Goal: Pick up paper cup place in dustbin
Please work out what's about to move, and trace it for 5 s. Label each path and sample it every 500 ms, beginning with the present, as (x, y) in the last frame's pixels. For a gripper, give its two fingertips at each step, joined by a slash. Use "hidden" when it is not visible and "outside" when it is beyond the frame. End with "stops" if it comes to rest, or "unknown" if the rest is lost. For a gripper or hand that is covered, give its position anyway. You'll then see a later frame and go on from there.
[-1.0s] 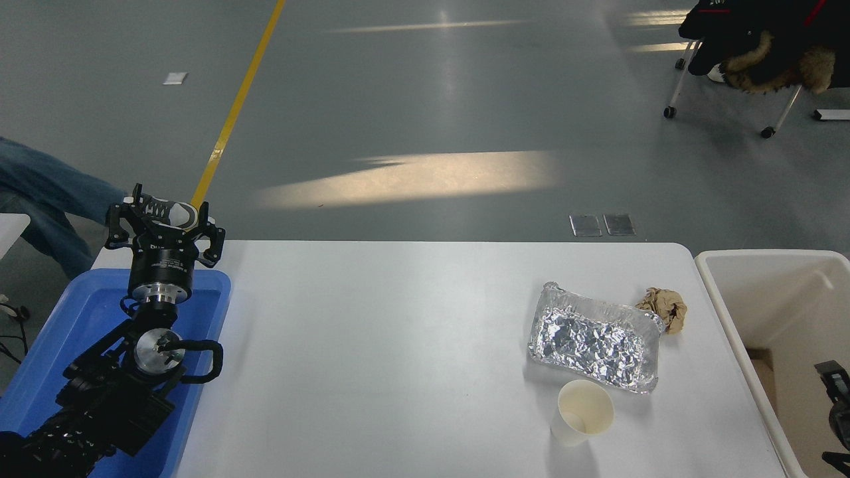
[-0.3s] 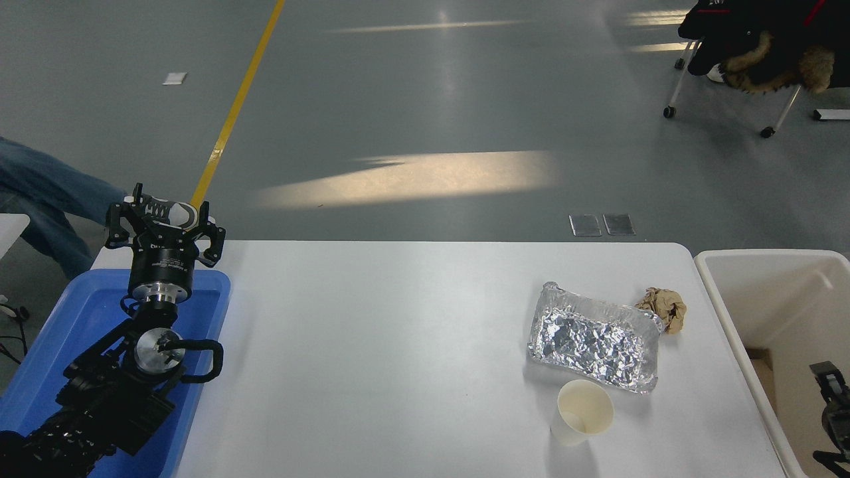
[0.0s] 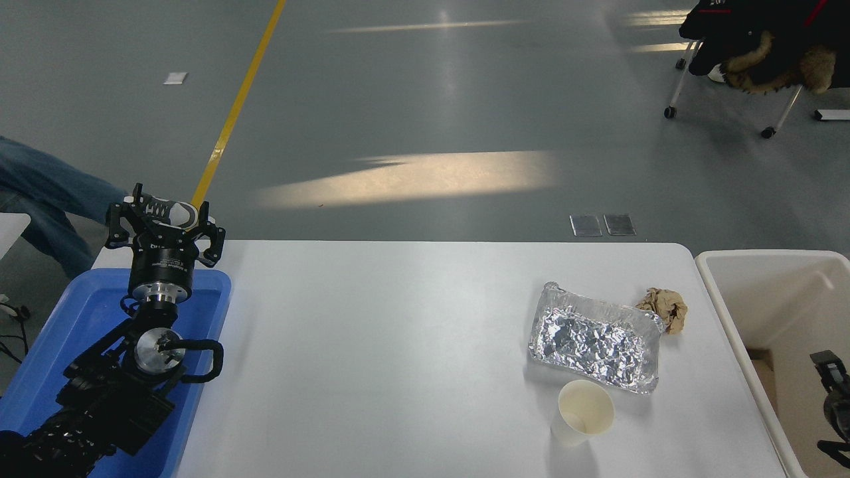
robot's right gripper: (827, 371)/outside (812, 324)/(849, 375) (745, 255)/(808, 286) (641, 235)/(719, 257) (589, 218)/(677, 234) (606, 297)/(682, 316) (580, 386)/(647, 406) (563, 412)/(625, 432) (570, 408)/(630, 428) (603, 427)/(621, 433) (616, 425)/(616, 425)

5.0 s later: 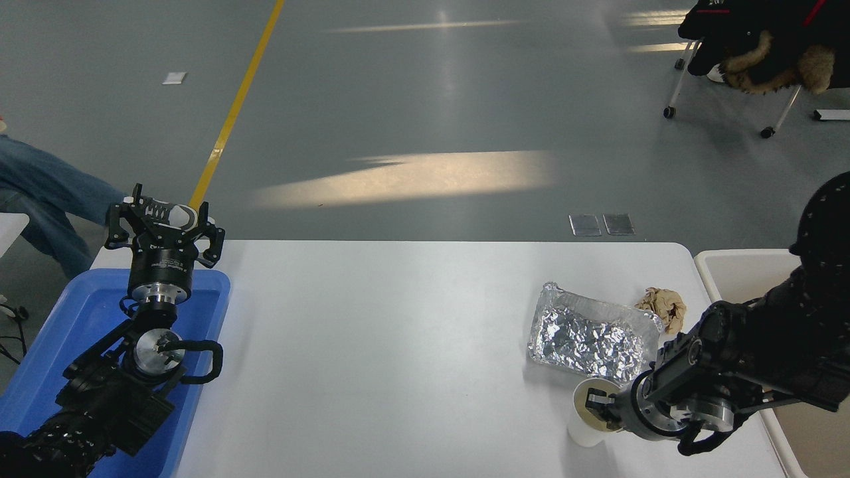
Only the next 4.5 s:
white paper cup: (594, 412) (588, 334) (574, 236) (651, 239) (750, 288) (808, 343) (809, 369) hidden hidden hidden
robot's right gripper: (616, 424)/(616, 424) (610, 345)/(610, 345) (586, 244)/(586, 244) (679, 258)/(679, 258) (785, 306)/(785, 306) (822, 372)/(822, 372) (828, 355)/outside (800, 320)/(838, 368) (696, 246)/(748, 280) (593, 239)/(660, 264)

